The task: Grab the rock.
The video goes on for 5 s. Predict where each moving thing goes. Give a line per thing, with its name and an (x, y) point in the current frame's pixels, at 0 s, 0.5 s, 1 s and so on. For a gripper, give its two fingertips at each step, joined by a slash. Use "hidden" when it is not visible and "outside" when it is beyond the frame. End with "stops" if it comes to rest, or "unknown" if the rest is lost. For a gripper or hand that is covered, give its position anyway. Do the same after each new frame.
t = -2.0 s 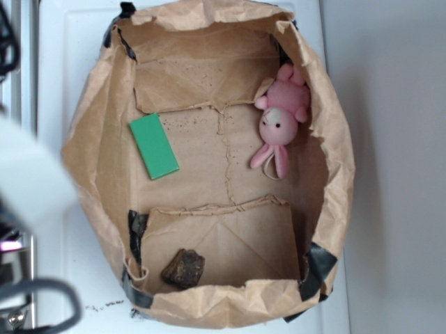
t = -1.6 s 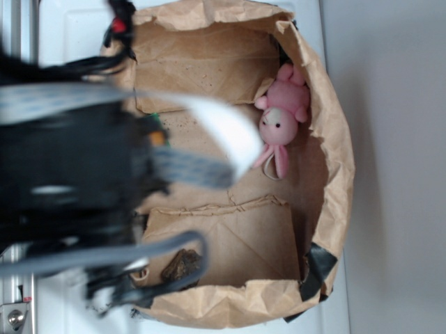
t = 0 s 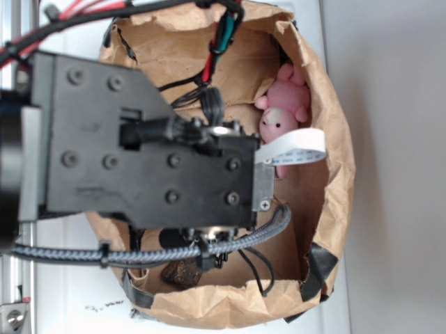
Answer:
black robot gripper: (195, 136)/(192, 223) (219, 149)/(219, 229) (223, 166)/(228, 239) (202, 185)/(214, 251) (208, 188)/(220, 252) (212, 191)/(225, 255) (171, 208)/(199, 273) (138, 221)/(183, 282) (127, 230)/(183, 284) (136, 233)/(185, 286) (152, 230)/(192, 282)

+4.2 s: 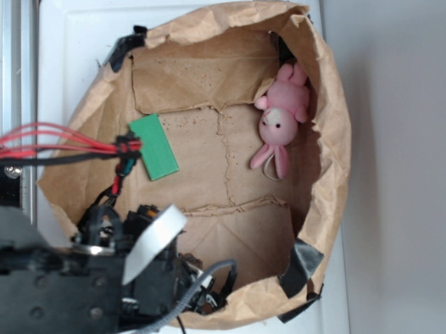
black robot gripper: (129, 233)/(185, 287) (141, 233)/(185, 286) (160, 226)/(199, 278) (181, 226)/(213, 280) (181, 228)/(213, 280) (178, 229)/(210, 280) (174, 238)/(202, 285) (172, 243)/(197, 288) (172, 248)/(194, 289) (172, 252)/(192, 288) (171, 255)/(188, 287)

